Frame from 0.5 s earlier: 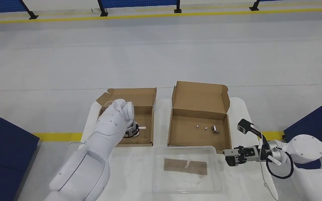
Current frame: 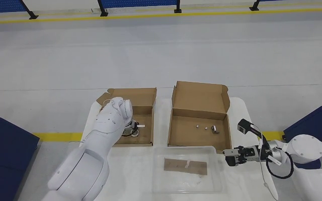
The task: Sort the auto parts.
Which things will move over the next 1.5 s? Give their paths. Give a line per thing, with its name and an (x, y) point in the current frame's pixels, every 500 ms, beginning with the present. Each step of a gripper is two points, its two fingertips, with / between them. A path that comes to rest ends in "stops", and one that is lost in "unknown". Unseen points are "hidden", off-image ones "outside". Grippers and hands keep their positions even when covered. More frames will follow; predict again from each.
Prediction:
robot's left gripper: (121, 131)/(141, 128) (122, 120)/(146, 118) (128, 119)/(151, 120) (136, 117)/(157, 116)

